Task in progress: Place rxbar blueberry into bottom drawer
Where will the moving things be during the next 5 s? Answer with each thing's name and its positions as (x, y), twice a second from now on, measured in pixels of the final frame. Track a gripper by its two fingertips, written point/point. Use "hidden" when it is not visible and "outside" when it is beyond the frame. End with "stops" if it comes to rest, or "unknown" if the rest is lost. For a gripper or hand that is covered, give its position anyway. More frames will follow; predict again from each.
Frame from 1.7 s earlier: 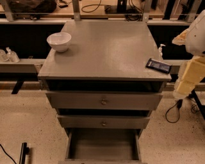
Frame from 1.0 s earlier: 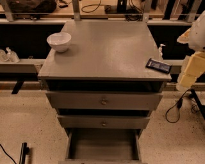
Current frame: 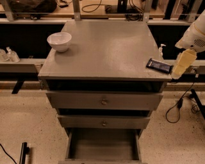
dark blue rxbar snack bar: (159, 66) (159, 66) (159, 66) (159, 66) (159, 67) (159, 67) (157, 67) (153, 70) (145, 81) (136, 92) (132, 99)
robot gripper with yellow fingers: (175, 78)/(176, 46) (166, 78)/(166, 48) (160, 75)/(161, 50) (157, 73)/(159, 53) (157, 72)/(158, 57) (156, 70)/(158, 60) (154, 70)/(156, 60) (150, 73)/(153, 63) (141, 84)/(144, 74) (133, 96)/(136, 85) (128, 102)/(132, 91)

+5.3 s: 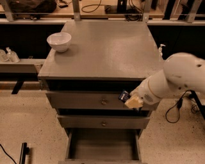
dark blue rxbar snack bar: (130, 101) (129, 119) (132, 130) (125, 130) (119, 137) (116, 142) (116, 144) (119, 142) (120, 142) (120, 143) (118, 144)
robot gripper with yellow fingers: (126, 104)/(130, 94) (125, 123)/(129, 113) (128, 133)/(132, 123) (122, 133)/(125, 124) (116, 139)/(119, 131) (113, 145)/(117, 137) (113, 147)/(117, 139) (116, 145)/(120, 138) (117, 145)/(120, 138) (117, 145)/(120, 138) (115, 147)/(118, 139)

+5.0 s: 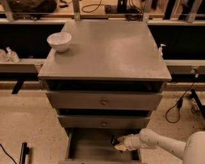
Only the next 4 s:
dark blue rxbar snack bar: (118, 144) (118, 145) (117, 148) (117, 150) (116, 152) (114, 154) stops
robot gripper with yellow fingers: (115, 147)/(118, 139) (115, 148)/(117, 140) (115, 151)/(117, 143) (114, 153)/(117, 145) (113, 155)/(117, 145) (112, 156)/(117, 145) (111, 160)/(119, 140) (112, 161)/(119, 141) (117, 163)/(121, 142)

